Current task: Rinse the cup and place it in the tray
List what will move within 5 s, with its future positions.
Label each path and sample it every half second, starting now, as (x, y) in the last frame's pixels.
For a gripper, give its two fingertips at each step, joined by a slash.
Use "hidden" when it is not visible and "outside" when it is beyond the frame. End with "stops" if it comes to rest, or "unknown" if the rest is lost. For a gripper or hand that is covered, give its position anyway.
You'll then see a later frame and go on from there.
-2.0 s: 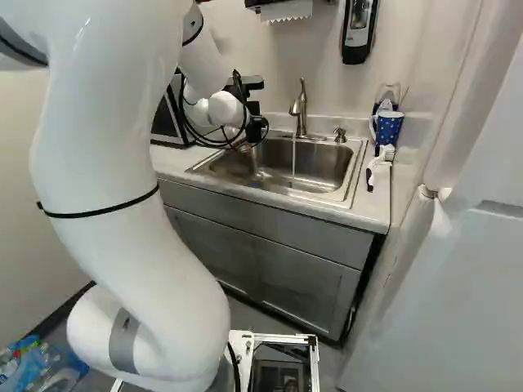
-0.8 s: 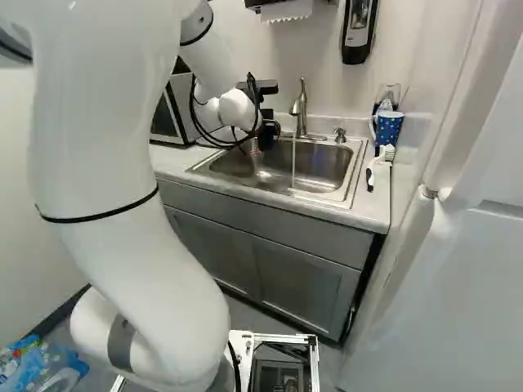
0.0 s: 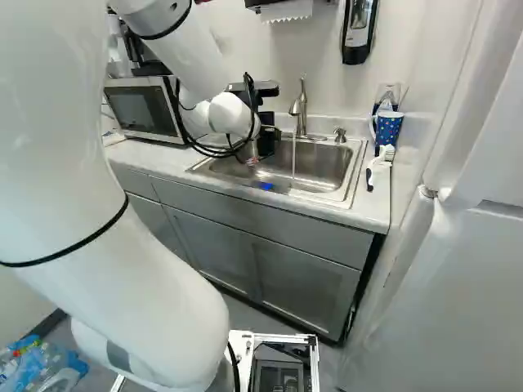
dark blue cup: (265, 134) (266, 138) (267, 142) (271, 141) (276, 143) (283, 147) (290, 147) stops
black robot gripper: (257, 131)/(277, 133) (257, 138)/(277, 140) (258, 144)/(278, 146) (262, 143)/(281, 145) (268, 144)/(287, 146) (275, 147)/(294, 149) (282, 147)/(302, 149) stops

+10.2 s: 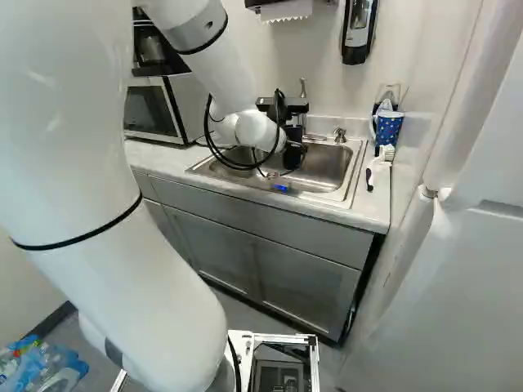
dark blue cup: (293, 146) (280, 145) (270, 144) (263, 141) (260, 133) (257, 124) (257, 122) (259, 122) (262, 121) (264, 119) (266, 118)
black robot gripper: (284, 145)/(303, 148) (273, 145)/(293, 147) (263, 143)/(282, 145) (255, 139)/(274, 141) (252, 131)/(271, 134) (250, 122)/(270, 125) (250, 121)/(270, 123) (251, 121)/(270, 126) (252, 119)/(268, 129) (254, 118)/(267, 132) (255, 116)/(265, 134)

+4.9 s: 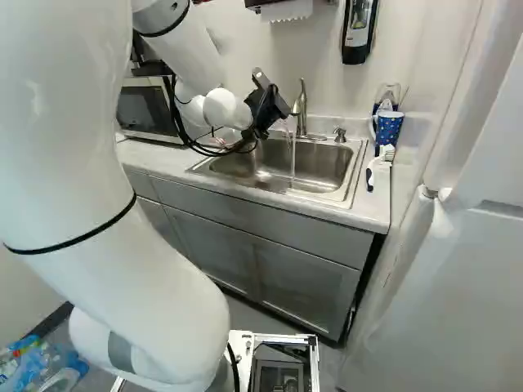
dark blue cup: (266, 118) (266, 119) (266, 120) (264, 123) (263, 126) (262, 127) (262, 127) (262, 127) (263, 125) (264, 123) (265, 121)
black robot gripper: (255, 117)/(266, 134) (257, 115)/(262, 134) (258, 114)/(259, 134) (260, 112)/(255, 134) (261, 111)/(251, 135) (261, 112)/(250, 134) (262, 113)/(249, 134) (262, 112)/(250, 134) (261, 111)/(251, 135) (260, 112)/(254, 134) (259, 113)/(258, 134)

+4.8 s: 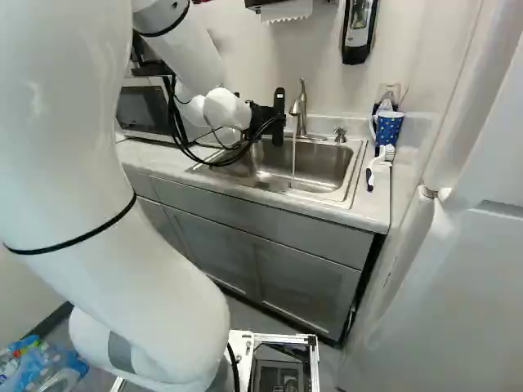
dark blue cup: (265, 122) (266, 119) (266, 118) (265, 119) (262, 121) (260, 122) (257, 122) (253, 117) (244, 108) (233, 105) (226, 107)
black robot gripper: (260, 113)/(257, 133) (258, 114)/(260, 134) (256, 116)/(264, 134) (254, 117)/(267, 133) (252, 119)/(269, 130) (251, 120)/(269, 127) (250, 121)/(270, 123) (246, 116)/(266, 119) (237, 108)/(257, 111) (226, 105)/(246, 108) (219, 107)/(238, 110)

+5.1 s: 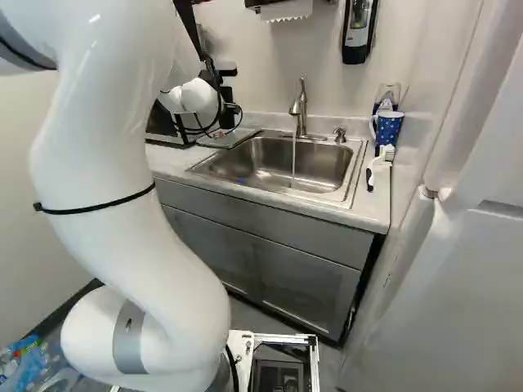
dark blue cup: (225, 108) (225, 115) (226, 122) stops
black robot gripper: (217, 108)/(237, 110) (218, 115)/(237, 117) (219, 121)/(238, 123) (218, 122)/(240, 125) (214, 121)/(244, 125) (211, 113)/(244, 117) (210, 105)/(243, 109) (214, 97)/(246, 101) (220, 89)/(253, 92) (226, 81)/(259, 83) (237, 73)/(270, 76)

